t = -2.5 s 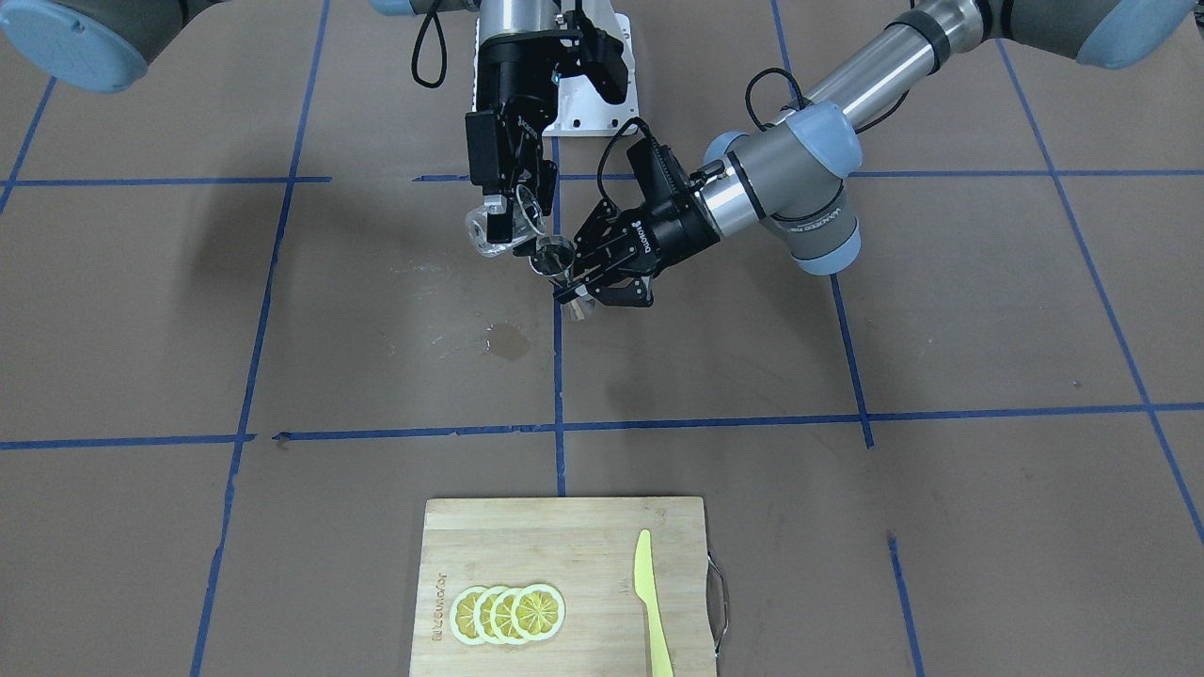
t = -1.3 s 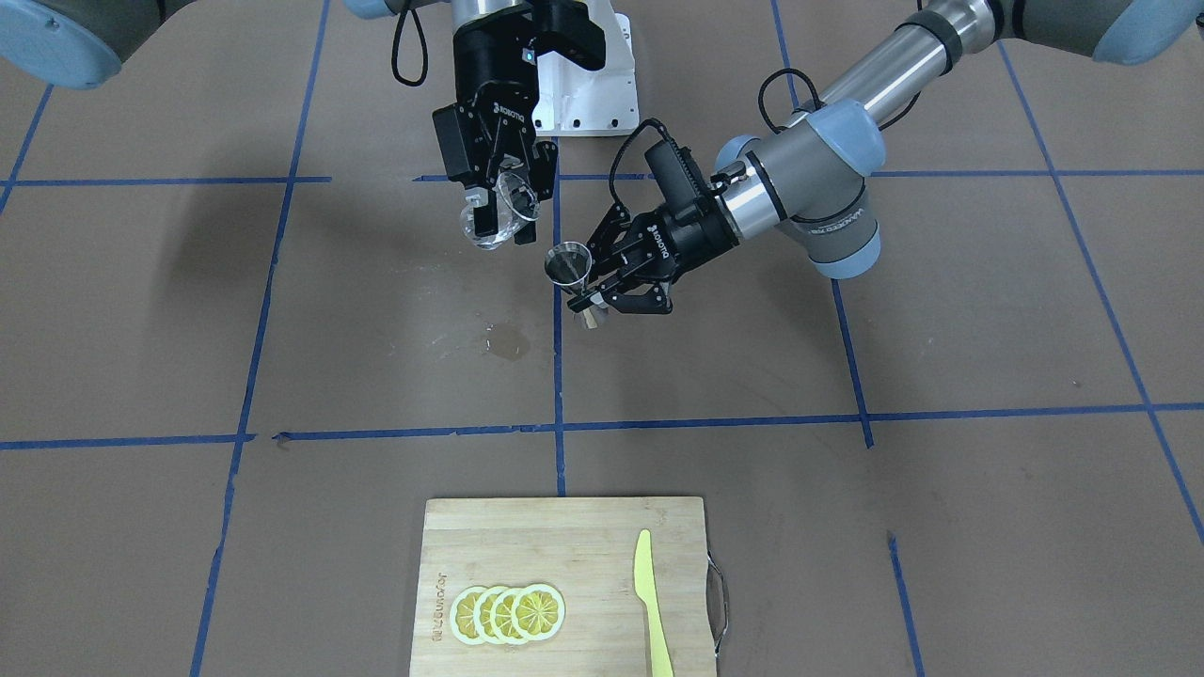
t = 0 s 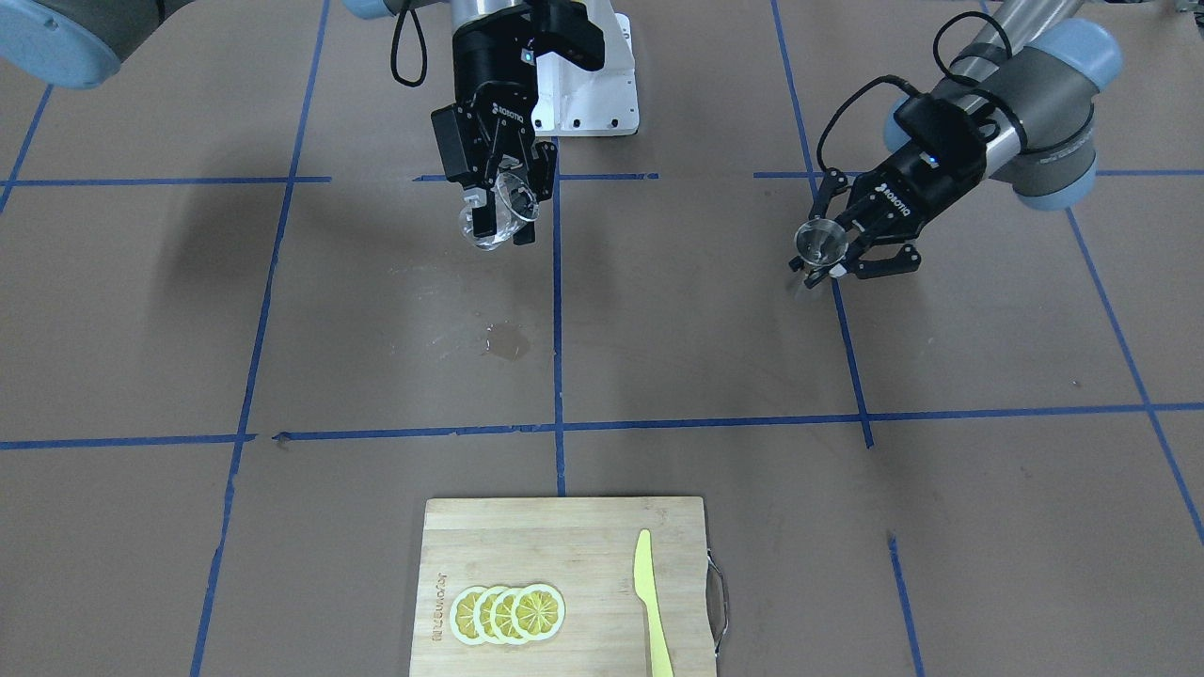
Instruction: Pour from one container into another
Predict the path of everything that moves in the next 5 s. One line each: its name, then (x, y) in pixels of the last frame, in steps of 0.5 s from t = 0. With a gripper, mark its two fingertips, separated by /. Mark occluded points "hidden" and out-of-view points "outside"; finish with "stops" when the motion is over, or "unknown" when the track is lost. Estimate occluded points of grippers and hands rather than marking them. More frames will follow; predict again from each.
steel double-cone jigger: (815, 252) (955, 228) (1014, 215) (1017, 209) (1020, 204) (1027, 206) (1040, 216) (1025, 219) (1003, 221) (981, 222) (969, 228)
robot's left gripper: (806, 284)/(795, 271) (948, 252)/(932, 241) (1054, 252)/(1035, 243) (1051, 249)/(1034, 240) (1003, 222)/(991, 209) (1021, 231)/(1007, 220) (1038, 243)/(1021, 236) (995, 256)/(978, 250) (977, 253)/(960, 250) (984, 248)/(967, 246) (968, 252)/(951, 250)
robot's right gripper: (520, 245)/(482, 236) (519, 246)/(481, 238) (515, 249)/(478, 241) (515, 249)/(478, 241) (515, 249)/(477, 241) (515, 248)/(477, 240) (514, 249)/(476, 241) (507, 250)/(469, 242) (498, 248)/(459, 240) stops

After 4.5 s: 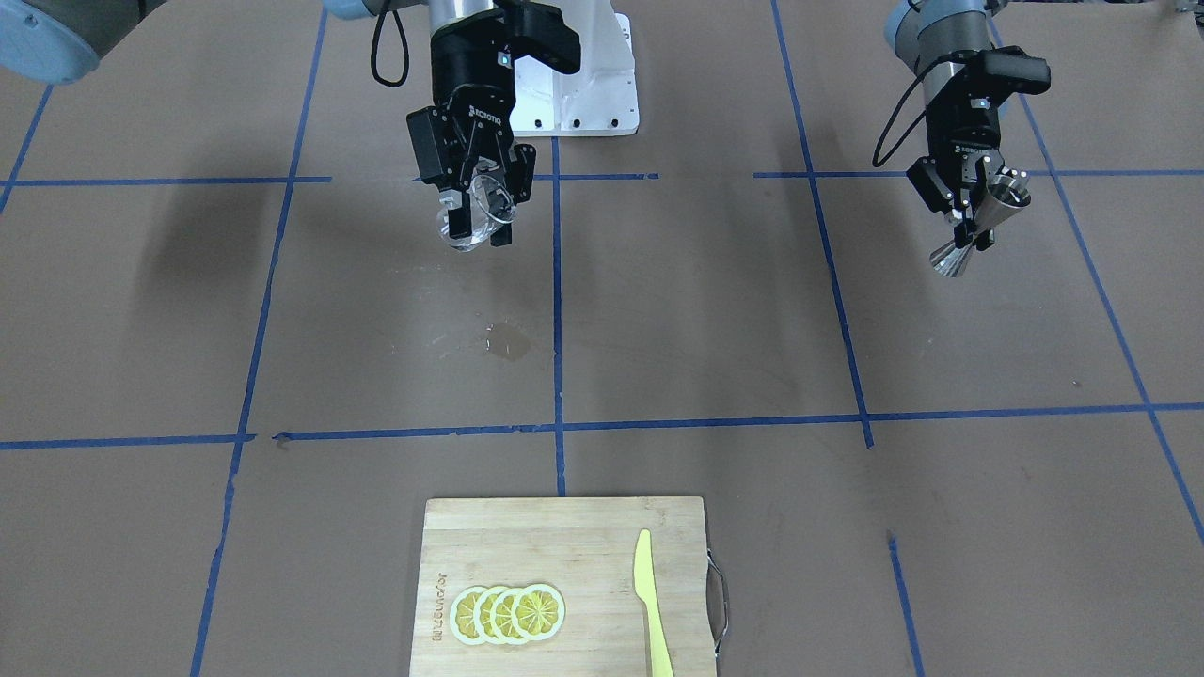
steel double-cone jigger: (980, 222) (969, 228) (958, 234) (944, 239) (928, 244) (912, 249) (902, 255) (892, 261) (885, 266) stops
robot's left gripper: (984, 248)/(967, 246) (967, 252)/(950, 250) (949, 260)/(933, 258) (963, 265)/(947, 265) (942, 267)/(926, 267) (913, 273)/(897, 272) (897, 280)/(882, 277) (890, 284)/(875, 282) (883, 288)/(868, 286) stops

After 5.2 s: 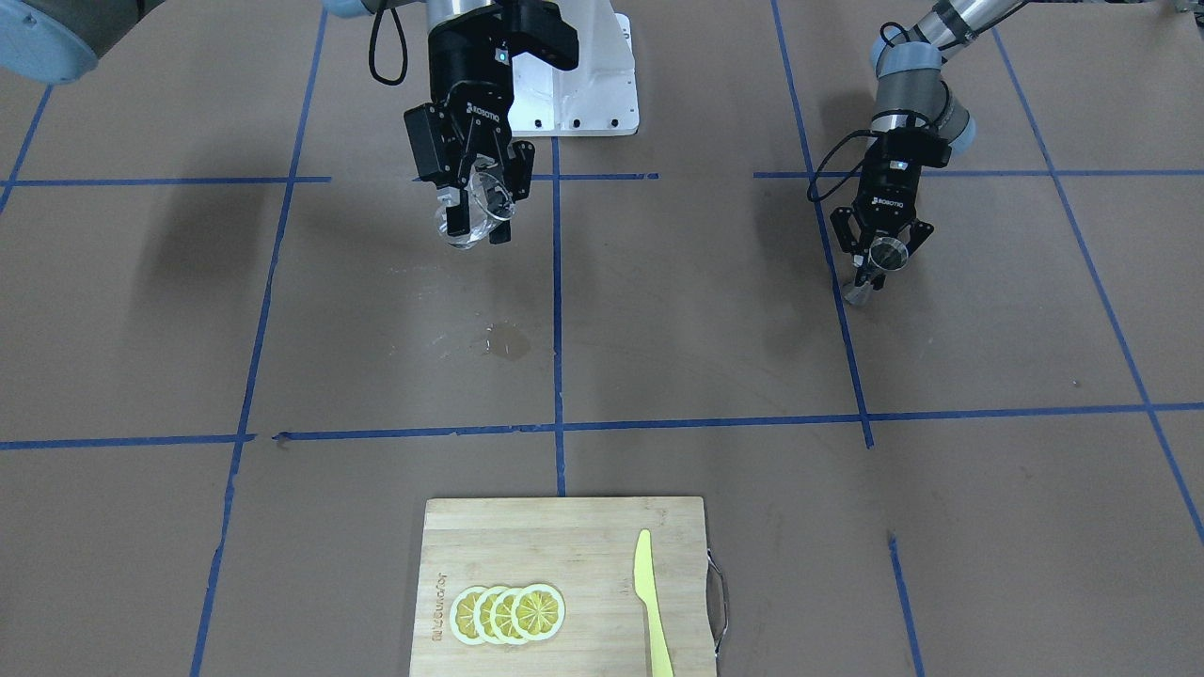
robot's left gripper: (876, 290)/(861, 287) (875, 290)/(861, 287) (875, 290)/(861, 287) (874, 289)/(859, 286) (872, 289)/(858, 286) (875, 289)/(854, 285) (878, 289)/(851, 283) (900, 283)/(840, 271) (918, 269)/(853, 256) (924, 249)/(855, 233) (977, 255)/(901, 234)

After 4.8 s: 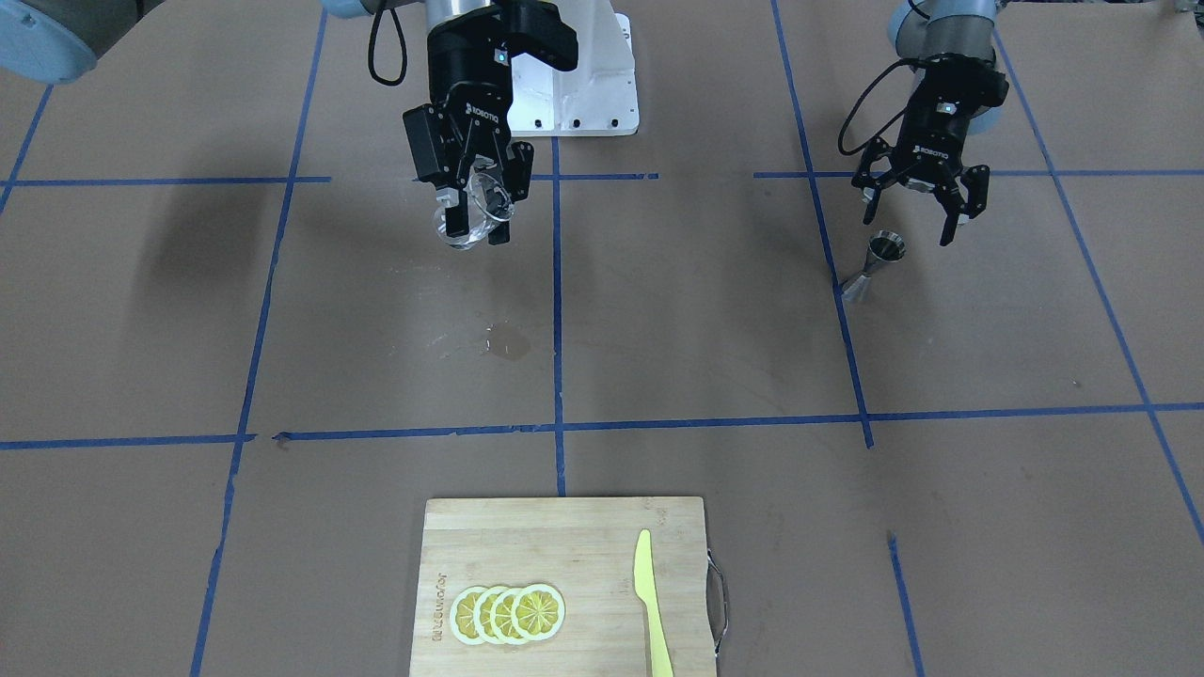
clear glass measuring cup: (472, 211) (472, 211) (472, 210) (472, 208) (472, 207) (472, 206) (472, 205) (462, 213) (430, 222) (379, 238) (319, 262)
robot's left gripper: (943, 244)/(871, 225) (1039, 283)/(956, 262) (1201, 330)/(1103, 308) outside outside outside outside stops
robot's right gripper: (493, 244)/(454, 236) (493, 244)/(454, 236) (493, 245)/(453, 236) (493, 244)/(453, 235) (493, 241)/(453, 232) (492, 239)/(452, 230) (493, 238)/(453, 230) (485, 245)/(442, 238) (461, 250)/(411, 246) (397, 266)/(345, 265) (331, 291)/(282, 291)

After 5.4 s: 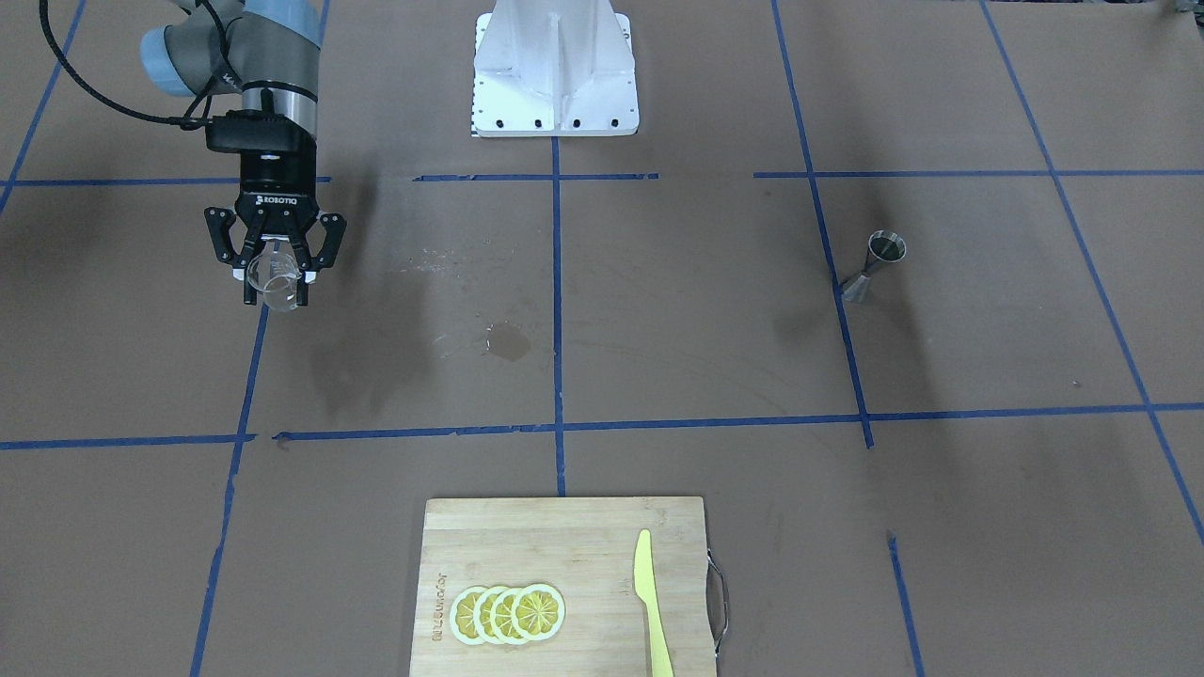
clear glass measuring cup: (277, 278) (258, 292) (251, 297) (245, 301) (238, 306) stops
robot's right gripper: (294, 309)/(248, 307) (275, 322)/(232, 319) (266, 321)/(226, 319) (251, 333)/(213, 331) (252, 333)/(214, 331) (254, 333)/(216, 331) (259, 333)/(217, 331) (276, 326)/(207, 323) (278, 315)/(205, 313) (250, 332)/(168, 329) (188, 376)/(98, 380)

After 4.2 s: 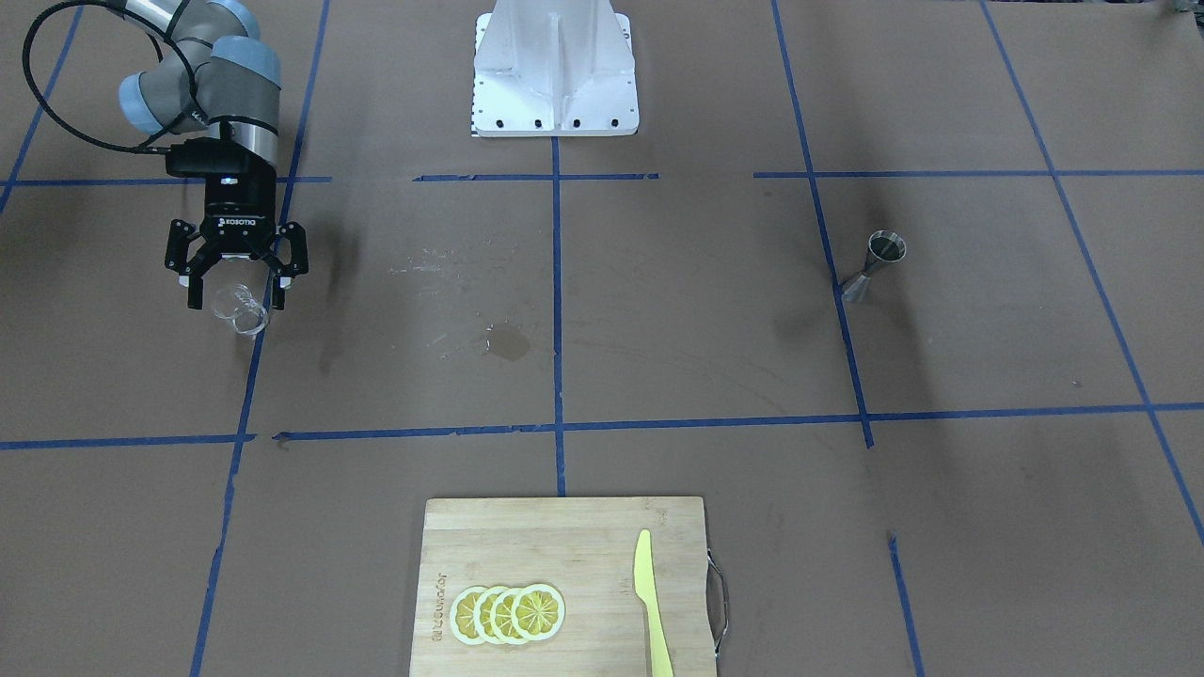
robot's right gripper: (271, 314)/(194, 312) (225, 354)/(139, 352) (140, 388)/(46, 397) outside outside outside outside stops

